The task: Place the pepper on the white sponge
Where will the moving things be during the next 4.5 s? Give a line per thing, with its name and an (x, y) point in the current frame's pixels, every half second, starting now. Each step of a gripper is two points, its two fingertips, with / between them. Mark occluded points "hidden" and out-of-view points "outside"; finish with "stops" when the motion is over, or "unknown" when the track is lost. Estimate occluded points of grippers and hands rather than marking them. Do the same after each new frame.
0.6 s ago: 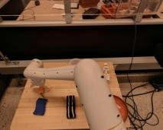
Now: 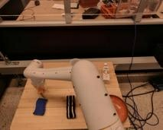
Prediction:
small orange pepper: (41, 91) (41, 90) (40, 89) (39, 89) (39, 94) (40, 96) stops
robot's right gripper: (45, 89)/(37, 89) (43, 88)/(40, 88) (43, 84)/(39, 83) (44, 87)/(39, 87) (45, 93)/(36, 92) (41, 94)/(40, 94) (42, 95)/(39, 95) (44, 95)/(37, 95) (44, 96)/(37, 96) (47, 95)/(33, 96)

